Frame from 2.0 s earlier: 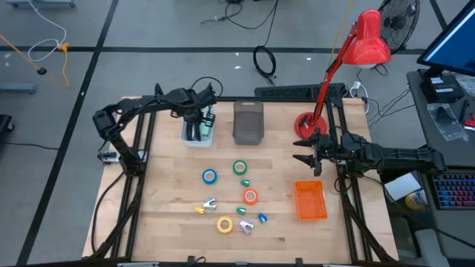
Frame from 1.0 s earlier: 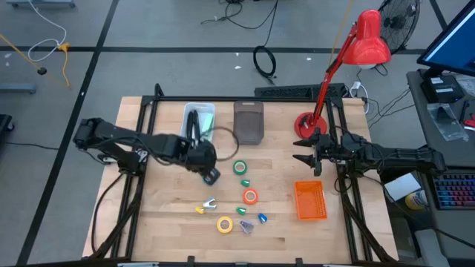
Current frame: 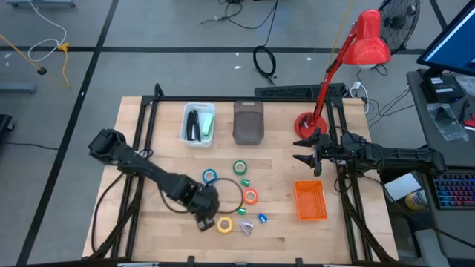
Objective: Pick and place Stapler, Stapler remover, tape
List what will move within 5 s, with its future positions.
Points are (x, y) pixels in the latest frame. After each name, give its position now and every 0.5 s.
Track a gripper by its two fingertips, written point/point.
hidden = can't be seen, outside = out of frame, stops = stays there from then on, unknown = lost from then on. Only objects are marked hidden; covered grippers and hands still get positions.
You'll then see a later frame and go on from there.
robot's left gripper: (204, 210)/(206, 216) (199, 204)/(200, 216) (200, 207)/(200, 218) (202, 209)/(202, 217) (196, 218)/(196, 222) (187, 197)/(189, 200) (190, 132)/(193, 135) (195, 100)/(198, 102) (200, 109)/(203, 112) stops

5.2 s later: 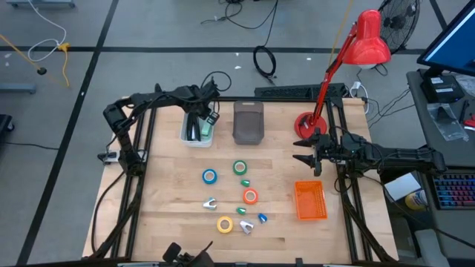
robot's left gripper: (202, 111)/(205, 113) (201, 110)/(207, 114) (204, 109)/(211, 113) (217, 143)/(220, 151) (226, 172)/(228, 181) (234, 182)/(235, 192) (241, 201)/(239, 210) (244, 206)/(243, 216) stops

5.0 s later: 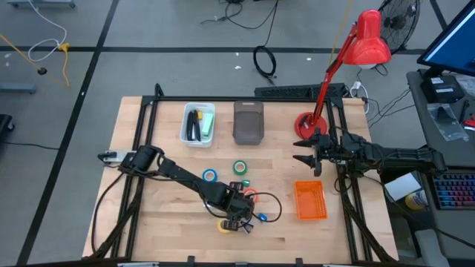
robot's left gripper: (242, 204)/(241, 214) (241, 209)/(240, 211) (233, 204)/(233, 207) (229, 162)/(230, 164) (217, 111)/(218, 114) (194, 81)/(196, 84) (197, 97)/(199, 100) (196, 119)/(198, 121) (203, 114)/(204, 116) stops

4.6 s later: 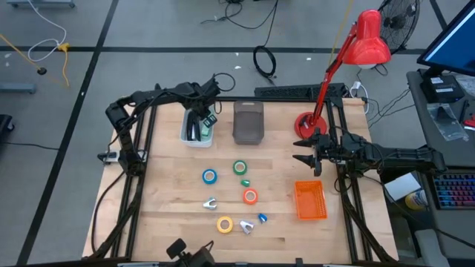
robot's left gripper: (202, 113)/(204, 115) (202, 112)/(205, 115) (200, 112)/(204, 117) (198, 110)/(203, 115) (221, 147)/(224, 154) (224, 176)/(227, 183) (242, 182)/(245, 190) (248, 178)/(247, 185) stops

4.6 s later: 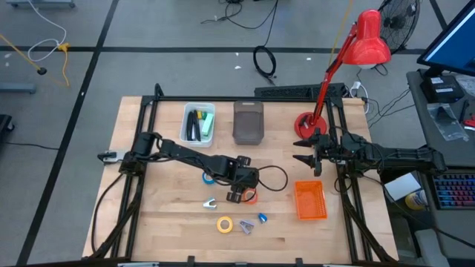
robot's left gripper: (248, 178)/(246, 185) (247, 179)/(246, 186) (247, 182)/(246, 185) (248, 177)/(248, 180) (227, 122)/(228, 125) (203, 95)/(205, 97) (204, 99)/(206, 101) (203, 110)/(204, 111) (200, 116)/(202, 118) stops

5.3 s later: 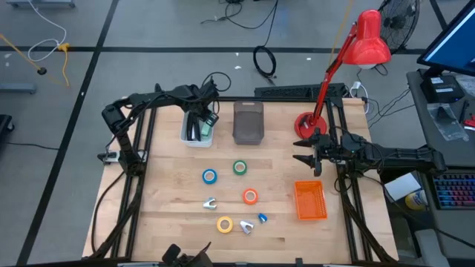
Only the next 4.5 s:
robot's left gripper: (201, 113)/(205, 116) (199, 112)/(206, 117) (216, 129)/(222, 135) (219, 157)/(224, 163) (207, 149)/(210, 153) (189, 152)/(191, 155) (176, 147)/(177, 150) (173, 146)/(174, 150) stops
robot's right gripper: (293, 155)/(293, 144) (293, 155)/(293, 145) (293, 155)/(293, 144) (294, 154)/(293, 146) (293, 166)/(287, 155) (278, 173)/(276, 161) (268, 199)/(269, 188) (262, 216)/(266, 206) (261, 220)/(265, 213) (259, 220)/(262, 213)

